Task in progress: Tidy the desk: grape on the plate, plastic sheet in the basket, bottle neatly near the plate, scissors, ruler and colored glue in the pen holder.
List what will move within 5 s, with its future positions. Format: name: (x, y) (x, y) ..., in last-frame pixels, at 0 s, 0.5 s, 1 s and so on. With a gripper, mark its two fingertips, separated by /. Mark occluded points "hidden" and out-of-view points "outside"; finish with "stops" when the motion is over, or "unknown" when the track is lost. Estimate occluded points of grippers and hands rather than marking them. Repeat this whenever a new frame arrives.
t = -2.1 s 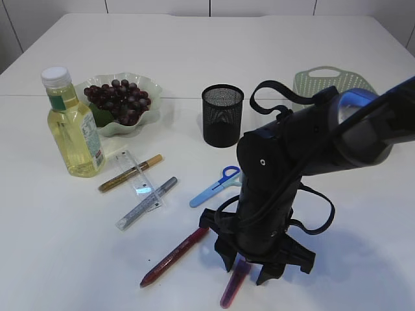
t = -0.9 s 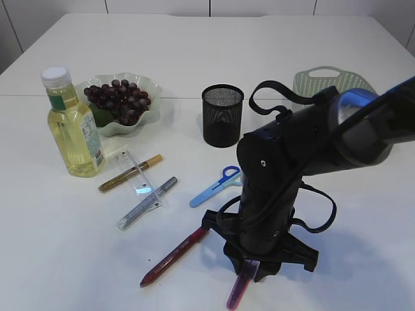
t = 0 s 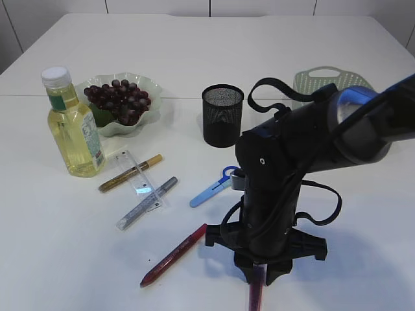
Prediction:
robot's right gripper: (249, 279)/(266, 281) (252, 280)/(268, 282) (252, 282)/(269, 283) (248, 274)/(264, 276) stops

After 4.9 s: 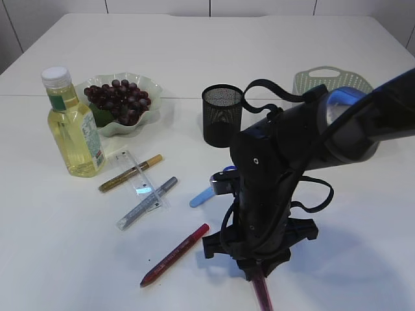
robot's right gripper: (247, 277)/(263, 273) (240, 281)/(255, 276) (242, 273)/(257, 267) (241, 271)/(256, 265) (243, 276)/(257, 270) (241, 276)/(255, 270) (239, 280)/(254, 275) stops

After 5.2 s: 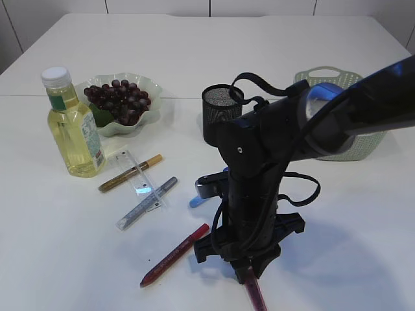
pink scissors: (250, 277) (247, 269) (243, 236) (237, 197) (230, 131) (230, 57) (227, 47) (221, 55) (218, 61) (218, 65) (223, 64)
robot's right gripper: (240, 280)/(253, 275) (237, 268)/(250, 263) (236, 240)/(248, 235) (228, 190)/(240, 186) (222, 133)/(234, 129) (233, 50)/(246, 47) (223, 48)/(234, 45) (212, 51)/(222, 48) (211, 56)/(221, 53) (212, 60)/(222, 57) (217, 60)/(227, 57)

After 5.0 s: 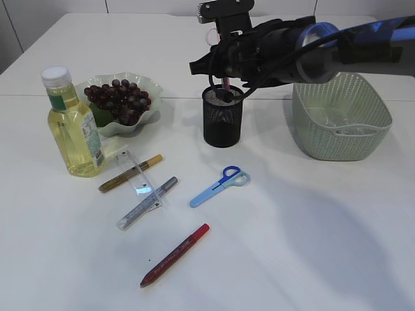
pink scissors: (223, 64) (222, 70) (223, 112) stops
robot's left gripper: outside outside outside outside outside outside outside outside outside (88, 137)/(108, 148) (133, 143)/(151, 153)
robot's right gripper: (217, 59)/(227, 57) (216, 61)/(229, 58) (216, 62)/(229, 59) (237, 62)/(251, 58) (252, 113)/(266, 107) (218, 110)/(233, 108) (198, 85)/(215, 86) (240, 39)/(259, 39) (374, 127)/(394, 126) outside outside

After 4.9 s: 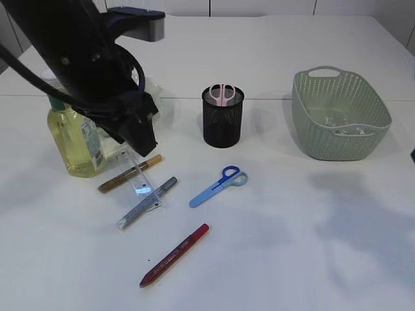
robot's left gripper: (130, 140)/(149, 150) (137, 147)/(156, 158) (140, 144)/(158, 154) (146, 143)/(164, 153) (181, 157)/(198, 168) (207, 162)/(222, 173) (212, 171)/(226, 182) (215, 173)/(228, 184) (214, 179)/(227, 190) (214, 181)/(226, 192) (215, 184)/(224, 191)
robot's right gripper: outside (414, 203)/outside (413, 193)/outside outside outside outside outside stops

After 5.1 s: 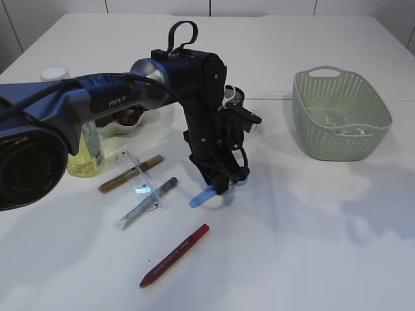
blue scissors: (220, 185) (220, 185) (220, 185) (217, 188) (214, 187) (216, 173) (215, 174) (208, 197) stops
robot's left gripper: (216, 184)/(223, 191) (217, 184)/(222, 189) (216, 184)/(221, 189) (215, 182)/(221, 186) (210, 183)/(217, 188) (213, 170)/(220, 174) (210, 171)/(218, 174) (204, 162)/(213, 166) (202, 178)/(214, 186) (201, 184)/(213, 192) (207, 183)/(218, 192)

